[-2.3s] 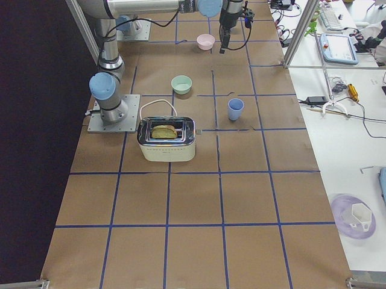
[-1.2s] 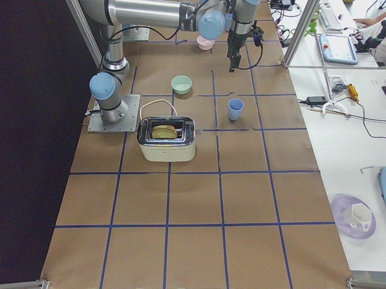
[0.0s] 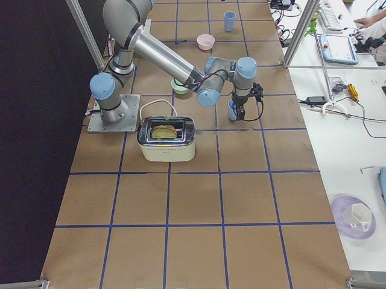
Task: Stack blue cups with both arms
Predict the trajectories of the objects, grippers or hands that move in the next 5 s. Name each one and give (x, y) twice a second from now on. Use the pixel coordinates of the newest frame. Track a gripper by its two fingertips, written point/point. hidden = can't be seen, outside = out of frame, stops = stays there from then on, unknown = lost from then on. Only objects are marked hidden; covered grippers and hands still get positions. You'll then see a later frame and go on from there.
blue cup: (235, 109) (235, 109) (237, 102) (239, 95) (233, 75) (226, 57) (225, 57) (225, 57) (224, 57) (227, 56) (236, 52)
blue cup: (229, 22) (229, 22) (229, 22) (229, 22) hidden hidden hidden hidden (234, 58) stops
robot's left gripper: outside/(222, 1) (230, 6)/(232, 14) (229, 19)/(231, 27) (228, 25)/(229, 29) (230, 22)/(230, 23) (233, 30)/(233, 31) (234, 50)/(234, 51) (234, 58)/(235, 58) (234, 58)/(234, 60) (232, 40)/(235, 48) (224, 1)/(225, 7)
robot's right gripper: (235, 105)/(238, 119) (235, 108)/(237, 120) (236, 112)/(237, 114) (241, 98)/(241, 99) (236, 70)/(236, 71) (228, 57)/(228, 58) (228, 57)/(228, 58) (227, 58)/(227, 58) (227, 58)/(227, 58) (227, 58)/(227, 59) (236, 55)/(236, 56)

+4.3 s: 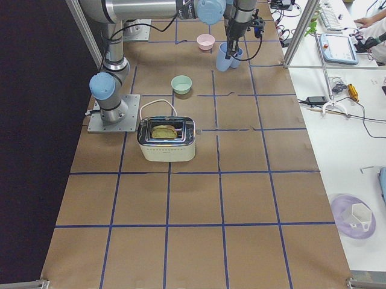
blue cup: (224, 57) (233, 53) (239, 49) (241, 43) (242, 40) (239, 43) (237, 46) (237, 50) stops
robot's left gripper: (233, 49)/(235, 56) (228, 15)/(230, 22) outside outside outside outside outside outside outside outside outside
robot's right gripper: (227, 58)/(227, 59) (231, 58)/(231, 58) (244, 46)/(244, 47) (247, 38)/(247, 38) (241, 40)/(241, 40) (239, 42)/(239, 43) (237, 46)/(237, 47) (240, 43)/(239, 49) (244, 34)/(242, 45) (229, 38)/(229, 50) (218, 40)/(217, 52)

